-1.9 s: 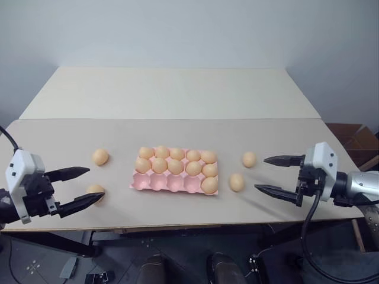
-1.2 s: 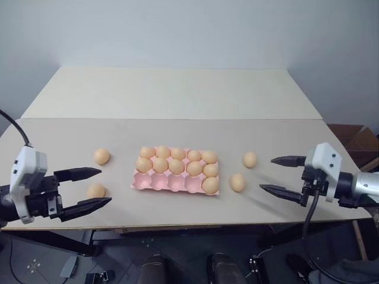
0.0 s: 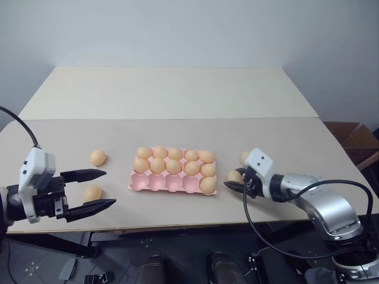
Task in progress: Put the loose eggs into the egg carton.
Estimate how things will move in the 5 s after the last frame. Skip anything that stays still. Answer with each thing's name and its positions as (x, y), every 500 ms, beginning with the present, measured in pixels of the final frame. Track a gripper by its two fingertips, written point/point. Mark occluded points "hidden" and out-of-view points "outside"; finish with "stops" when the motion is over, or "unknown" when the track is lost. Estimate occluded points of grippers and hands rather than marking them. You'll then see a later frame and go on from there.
light brown egg: (235, 179) (216, 180) (198, 182) (191, 183) stops
light brown egg: (248, 159) (248, 159) (248, 159) (248, 159) (248, 159) (248, 159) (240, 141) (175, 169) (172, 182) stops
left gripper: (107, 173)/(117, 200) (101, 173)/(112, 199) (95, 173)/(107, 199) (81, 181)/(94, 205) (84, 176)/(96, 202) (88, 177)/(100, 204) (87, 177)/(99, 205) (91, 173)/(102, 201) (92, 174)/(104, 202) (87, 177)/(99, 204) (80, 174)/(94, 197)
right gripper: (233, 170)/(223, 183) (234, 159)/(223, 175) (235, 147)/(222, 168) (262, 162)/(250, 184) (262, 155)/(247, 173) (251, 152)/(237, 161) (242, 136)/(229, 145) (179, 162)/(169, 177) (177, 157)/(163, 180) (234, 156)/(222, 178) (257, 157)/(246, 179)

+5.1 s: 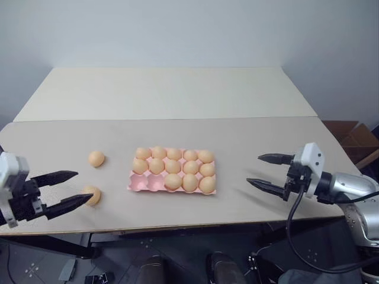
light brown egg: (92, 194) (92, 194) (94, 195) (114, 175) (155, 178) stops
light brown egg: (98, 157) (98, 157) (98, 157) (98, 157) (98, 157) hidden (98, 157) (98, 157) (99, 159) (117, 162) (132, 172)
left gripper: (79, 173)/(94, 194) (72, 191)/(98, 201) (95, 189)/(113, 195) (115, 167)/(129, 176) (157, 168)/(167, 182) (123, 159)/(139, 178) (65, 181)/(83, 201) (75, 160)/(98, 173) (98, 151)/(115, 154) (117, 155)/(130, 163) (129, 160)/(140, 174)
right gripper: (258, 157)/(246, 179) (256, 155)/(245, 178) (256, 153)/(244, 175) (256, 152)/(242, 173) (252, 150)/(237, 171) (254, 152)/(239, 172) (253, 155)/(240, 177) (255, 149)/(242, 172) (252, 149)/(240, 173) (254, 148)/(240, 172) (256, 147)/(240, 170)

